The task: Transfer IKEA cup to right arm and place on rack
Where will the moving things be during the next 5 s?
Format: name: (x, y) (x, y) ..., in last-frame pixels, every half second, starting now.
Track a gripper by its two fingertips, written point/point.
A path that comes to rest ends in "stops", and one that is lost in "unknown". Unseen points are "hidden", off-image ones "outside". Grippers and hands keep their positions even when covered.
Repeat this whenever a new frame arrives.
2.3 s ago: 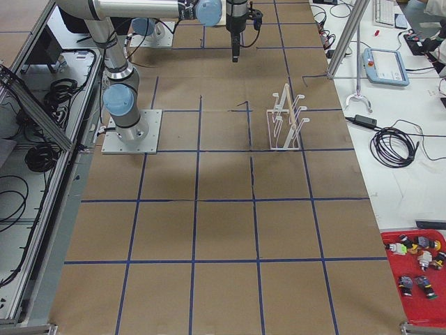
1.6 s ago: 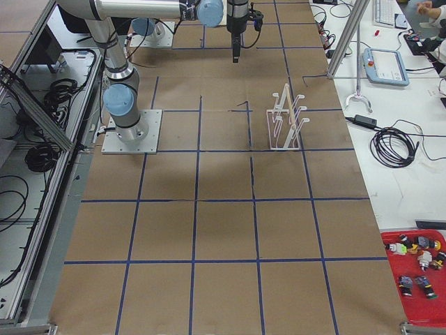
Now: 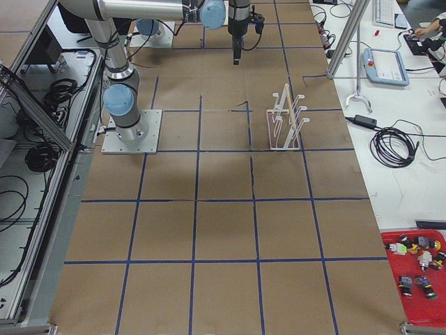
robot's left gripper: outside outside (234, 1)/(234, 8) (236, 11)/(236, 19) (236, 12)/(236, 19) (237, 14)/(237, 15) (237, 4)/(237, 4) outside outside outside outside
robot's right gripper: (235, 52)/(236, 65) (236, 53)/(237, 66) (237, 55)/(237, 67) (241, 54)/(241, 68) (248, 51)/(244, 66) (249, 46)/(241, 63) (249, 47)/(240, 64) (248, 48)/(240, 66) (248, 45)/(240, 63) stops

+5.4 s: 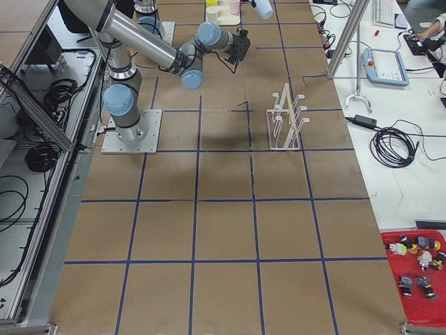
light blue cup: (263, 8) (263, 14) (261, 19) stops
robot's left gripper: (257, 7)/(257, 7) (257, 16)/(257, 17) (255, 19)/(254, 19) (253, 21)/(252, 21) (253, 21)/(252, 21) (253, 21)/(252, 21) (253, 21)/(252, 21) (252, 21)/(252, 21) (252, 21)/(252, 21) (253, 20)/(252, 20) (258, 19)/(249, 21)
robot's right gripper: (248, 41)/(240, 59) (252, 34)/(243, 52) (255, 30)/(247, 48) (256, 31)/(247, 48) (262, 23)/(252, 40) (265, 19)/(255, 36) (268, 19)/(259, 35) (267, 18)/(258, 34) (267, 17)/(258, 31) stops

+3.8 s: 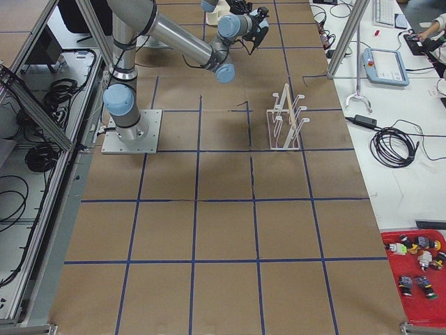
light blue cup: (260, 22) (260, 21) (261, 21) (261, 21) (272, 29) (283, 39) (294, 50) (302, 65) (306, 78) (306, 89) (303, 94)
robot's left gripper: (252, 21)/(252, 21) (252, 20)/(252, 20) (256, 20)/(251, 21) (260, 15)/(246, 18) (266, 3)/(255, 6) (274, 1)/(269, 6) outside/(280, 5) outside/(266, 3) outside outside outside
robot's right gripper: (268, 17)/(258, 33) (266, 18)/(259, 30) (266, 18)/(259, 30) (268, 17)/(260, 30) (273, 21)/(266, 33) (285, 29)/(282, 44) (299, 49)/(302, 62) (309, 66)/(315, 76) (310, 79)/(316, 89) (309, 85)/(315, 95) (308, 84)/(315, 96)

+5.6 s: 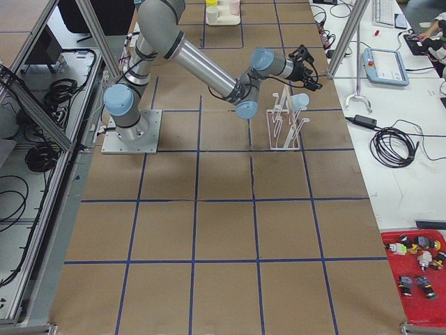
robot's left gripper: outside (213, 7)/(213, 14) (212, 13)/(213, 20) (211, 13)/(211, 19) (214, 13)/(214, 14) outside outside outside outside outside (273, 15)/(273, 15)
robot's right gripper: (313, 74)/(321, 87) (311, 55)/(318, 70) (297, 29)/(298, 50) (283, 22)/(279, 43) (278, 27)/(271, 46) (278, 28)/(271, 46) (277, 27)/(269, 46) (277, 27)/(269, 45) (276, 28)/(268, 46) stops

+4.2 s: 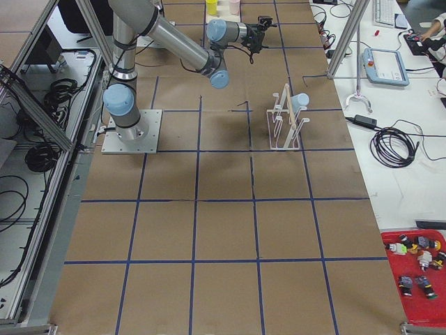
robot's left gripper: outside (275, 7)/(274, 7) (273, 22)/(272, 22) (272, 26)/(272, 26) (271, 27)/(271, 27) (271, 26)/(271, 26) (271, 26)/(270, 27) (271, 26)/(270, 27) (271, 26)/(271, 27) (272, 26)/(271, 26) (277, 22)/(267, 26)
robot's right gripper: (275, 29)/(267, 47) (275, 31)/(267, 49) (272, 28)/(264, 46) (271, 28)/(262, 45) (278, 23)/(269, 40) (282, 22)/(273, 39) (284, 21)/(275, 38) (286, 19)/(278, 36) stops

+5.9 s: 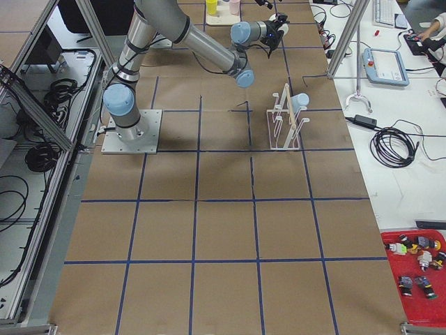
white cup: (280, 27) (292, 40) (305, 53) (312, 74) (320, 96) (317, 108) (312, 114) (308, 119) (304, 125) stops
robot's left gripper: (283, 2)/(274, 9) outside/(287, 3) outside/(287, 1) outside outside outside stops
robot's right gripper: (289, 23)/(283, 35) (303, 34)/(300, 48) (313, 49)/(315, 63) (321, 69)/(327, 80) (329, 89)/(335, 99) (323, 101)/(328, 113) (316, 108)/(320, 120) (312, 106)/(318, 123) (313, 99)/(320, 116) (298, 80)/(303, 97) (262, 55)/(266, 70)

